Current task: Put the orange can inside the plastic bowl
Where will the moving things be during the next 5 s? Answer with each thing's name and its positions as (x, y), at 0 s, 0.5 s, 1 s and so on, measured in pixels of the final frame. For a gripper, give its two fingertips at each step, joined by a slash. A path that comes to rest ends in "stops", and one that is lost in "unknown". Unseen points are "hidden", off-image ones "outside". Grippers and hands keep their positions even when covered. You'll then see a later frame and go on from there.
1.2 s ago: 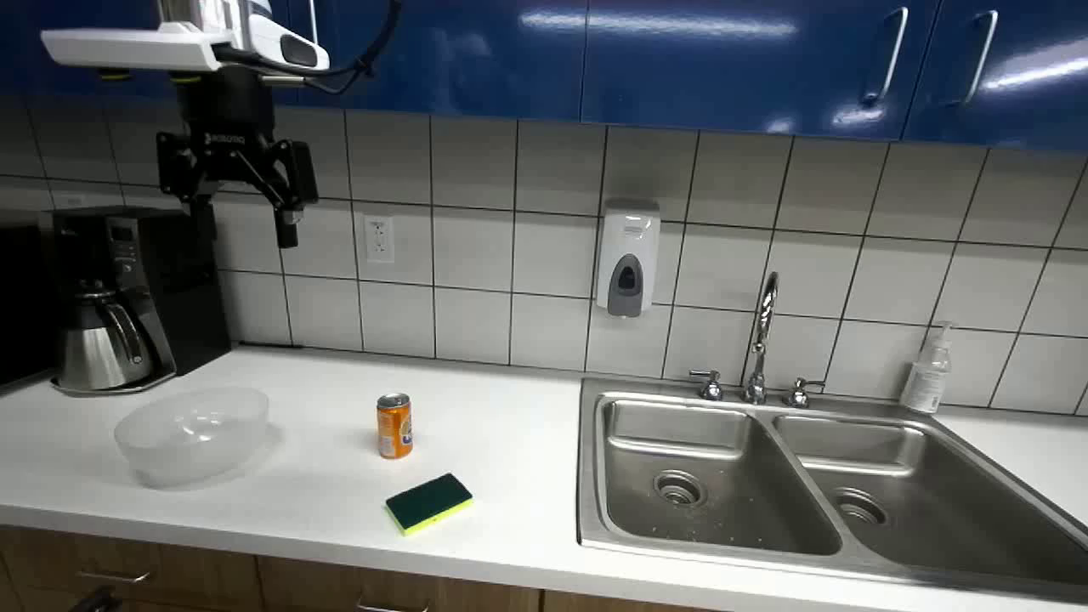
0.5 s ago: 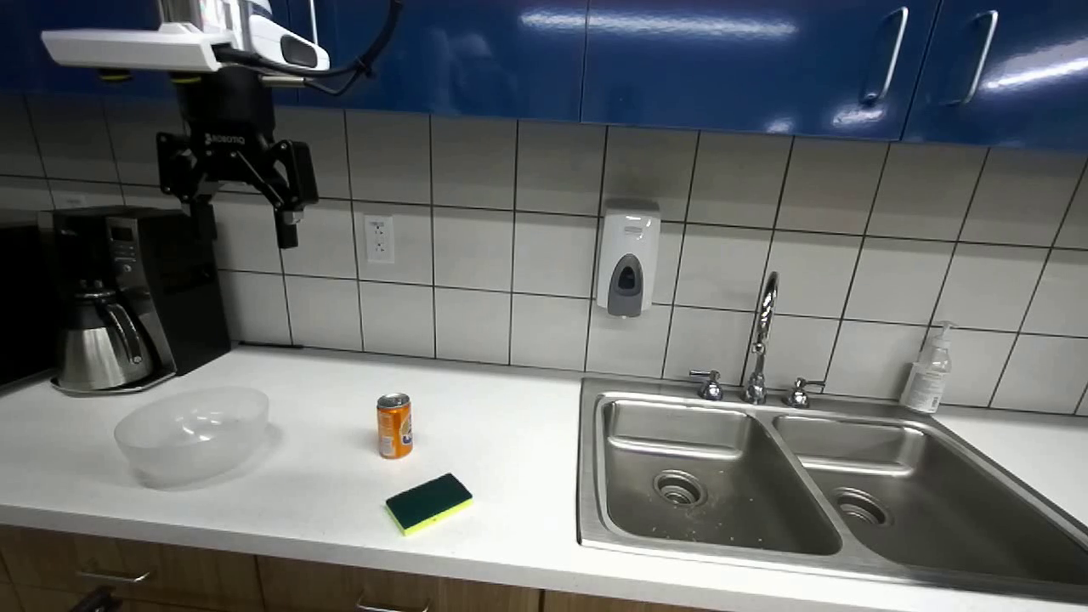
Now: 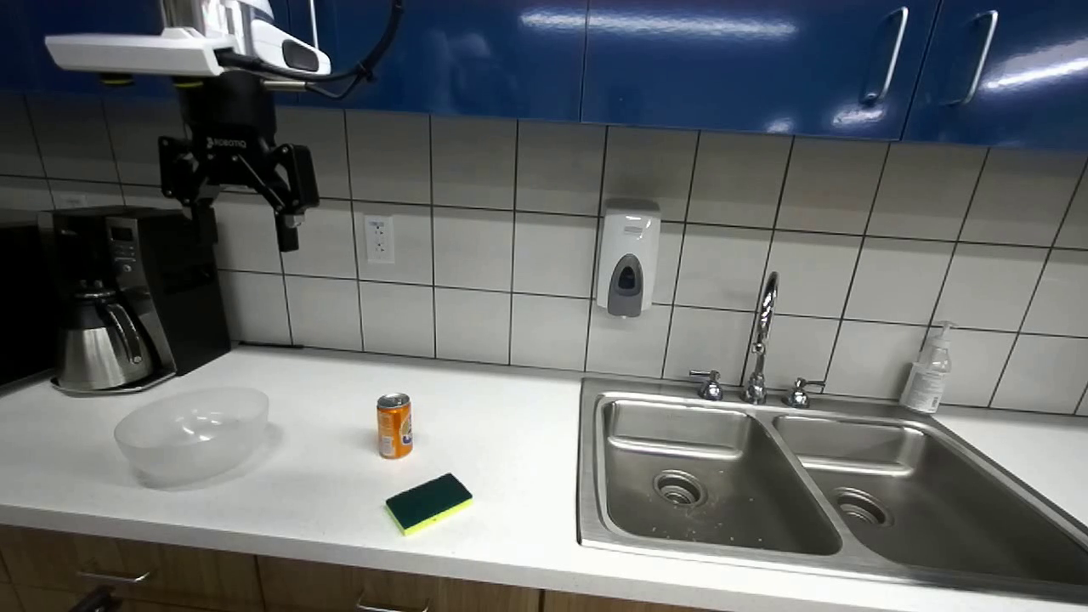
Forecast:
gripper: (291, 249)/(213, 244) (325, 288)/(257, 283) (405, 340)/(346, 338) (438, 348)/(383, 349) (439, 371)/(388, 372) (433, 383)/(384, 383) (424, 395)/(375, 395) (421, 406)/(373, 407) (419, 420)/(372, 421) (419, 425)/(373, 426) (413, 428)/(381, 428)

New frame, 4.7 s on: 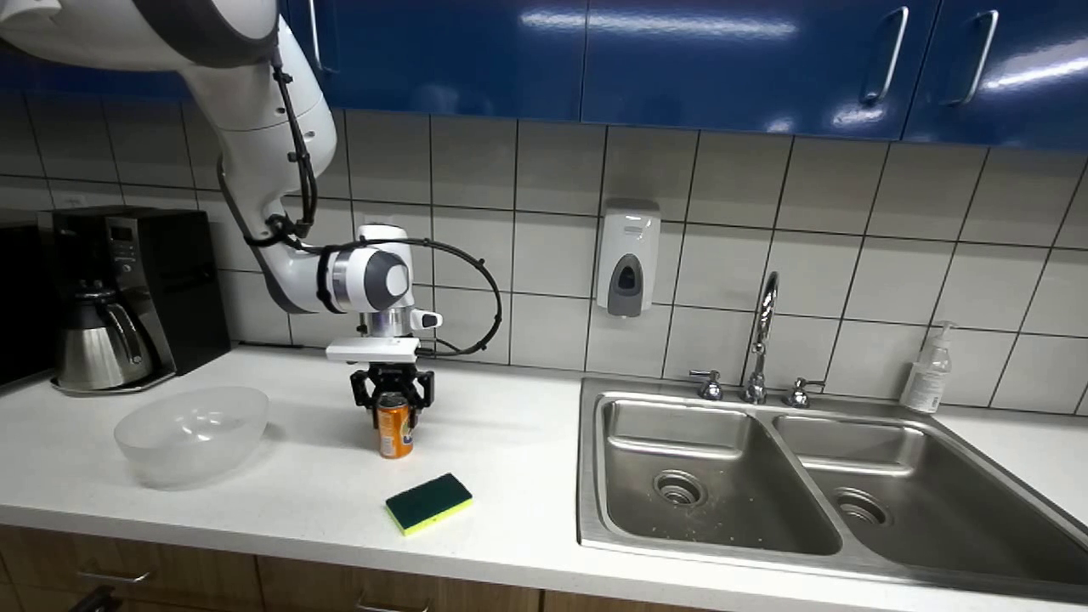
orange can: (394, 427) (394, 424) (392, 384) (363, 364) (307, 364) (247, 367) (194, 377) (173, 401) (165, 430) (166, 444) (174, 442)
gripper: (414, 428)/(380, 428) (414, 425)/(382, 425) (414, 385)/(380, 385) (386, 364)/(351, 365) (333, 367)/(294, 370) (274, 368)/(231, 371) (221, 377)/(175, 382) (202, 400)/(155, 406) (188, 437)/(141, 444) (193, 437)/(147, 444) (209, 426)/(144, 436)

